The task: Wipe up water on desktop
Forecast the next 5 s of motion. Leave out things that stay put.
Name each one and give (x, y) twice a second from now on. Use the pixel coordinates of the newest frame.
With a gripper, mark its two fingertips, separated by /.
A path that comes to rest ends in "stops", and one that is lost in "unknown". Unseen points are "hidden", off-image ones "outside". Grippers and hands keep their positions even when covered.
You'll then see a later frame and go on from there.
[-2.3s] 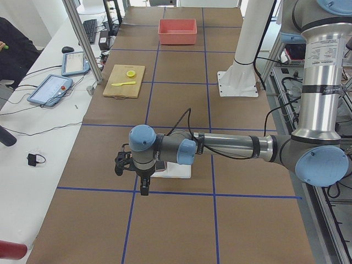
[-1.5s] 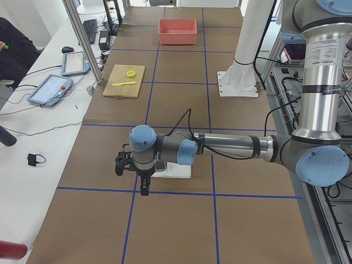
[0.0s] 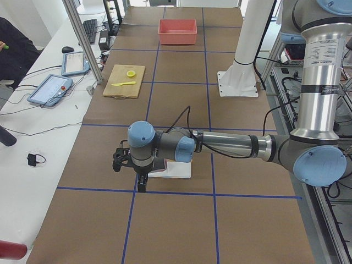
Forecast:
robot's left gripper: (143, 189)/(146, 170) (136, 182)/(141, 163) (136, 171)/(140, 153) (141, 162)/(144, 144) (146, 169)/(149, 151) (146, 167)/(149, 152) (147, 163)/(148, 152) (147, 162)/(148, 152) (147, 163)/(149, 153) (148, 162)/(150, 154) (149, 159)/(150, 158)

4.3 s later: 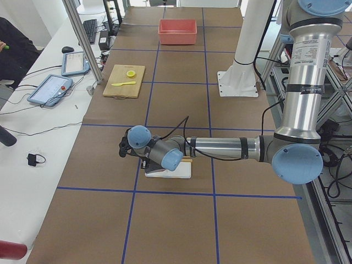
gray and pink cloth: (155, 162) (155, 161) (156, 158) (154, 151) (149, 134) (143, 116) (143, 101) (146, 88) (151, 76) (148, 71) (146, 66)
robot's left gripper: (148, 163)/(149, 153) (149, 160)/(150, 157) (150, 157)/(150, 156) (150, 152)/(150, 151) (146, 142)/(146, 141) (138, 112)/(138, 112) (136, 88)/(136, 87) (143, 77)/(143, 76) (146, 67)/(146, 67) (142, 60)/(141, 60) (143, 56)/(143, 56)
robot's right gripper: (166, 6)/(167, 2) (166, 6)/(167, 2) (166, 6)/(167, 2) (166, 6)/(167, 2) (166, 6)/(167, 2) (165, 6)/(166, 2) (164, 9)/(163, 6) (161, 19)/(158, 16) (161, 31)/(156, 27) (167, 42)/(161, 38) (173, 49)/(166, 44)

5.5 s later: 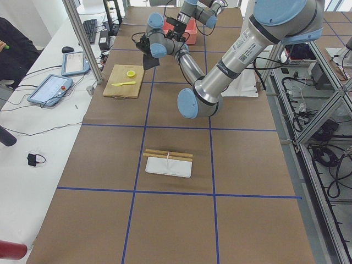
gray and pink cloth: (151, 60) (157, 57) (160, 57) (162, 57) (163, 56) (163, 56) (164, 56) (165, 56) (166, 55) stops
robot's left gripper: (148, 52)/(148, 51) (154, 49)/(153, 49) (159, 48)/(158, 47) (159, 48)/(159, 48) (159, 49)/(159, 48) (160, 48)/(160, 47) (161, 48)/(161, 47) (161, 49)/(161, 48) (163, 50)/(159, 47) (166, 53)/(155, 44) (158, 59)/(148, 50)
robot's right gripper: (175, 52)/(167, 47) (174, 53)/(166, 48) (172, 54)/(165, 48) (170, 54)/(165, 50) (169, 53)/(166, 51) (169, 53)/(166, 51) (168, 53)/(166, 51) (167, 52)/(167, 52) (167, 52)/(167, 52) (167, 52)/(167, 52) (165, 45)/(165, 45)

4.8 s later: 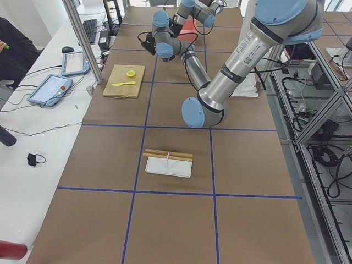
gray and pink cloth: (167, 53) hidden hidden hidden hidden (177, 64) (178, 65) (180, 66) (183, 68) (183, 64) (183, 62)
robot's left gripper: (161, 56)/(150, 47) (155, 63)/(145, 53) (153, 69)/(142, 59) (151, 73)/(141, 62) (150, 75)/(140, 65) (148, 78)/(138, 67) (146, 79)/(137, 68) (145, 80)/(135, 69) stops
robot's right gripper: (166, 48)/(166, 48) (164, 41)/(164, 41) (164, 38)/(164, 38) (168, 45)/(167, 44) (172, 50)/(172, 50) (176, 54)/(176, 54) (179, 58)/(179, 58) (183, 64)/(182, 63) (186, 69)/(186, 69) (185, 63)/(185, 63) (183, 60)/(183, 60)

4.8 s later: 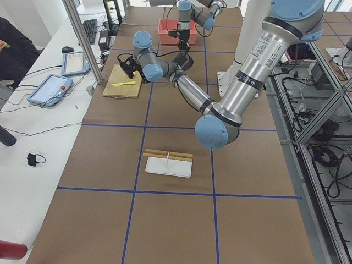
gray and pink cloth: (183, 61) (182, 63) (181, 66) (178, 65) (174, 63) (170, 59) (166, 54) (166, 41) (166, 28) (168, 19) (172, 25)
robot's right gripper: (184, 59)/(183, 59) (183, 64)/(183, 64) (182, 64)/(182, 64) (177, 64)/(177, 64) (173, 61)/(173, 61) (170, 57)/(170, 57) (167, 51)/(167, 51) (166, 44)/(166, 43) (167, 27)/(167, 27) (171, 12)/(171, 12) (178, 10)/(178, 10)

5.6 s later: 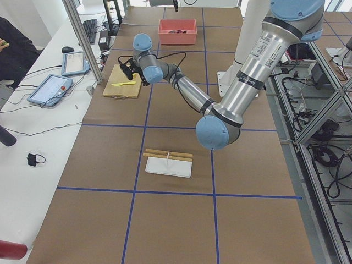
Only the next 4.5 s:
robot's left gripper: (144, 85)/(135, 73) (143, 96)/(137, 81) (136, 129)/(136, 112) (136, 156)/(138, 139) (146, 177)/(147, 158) (149, 185)/(149, 166) (154, 190)/(153, 171) stops
robot's right gripper: (178, 12)/(177, 7) (170, 7)/outside (165, 4)/outside (166, 6)/(167, 1) (170, 8)/(172, 3) (170, 7)/(172, 3) (173, 6)/(175, 3) stops

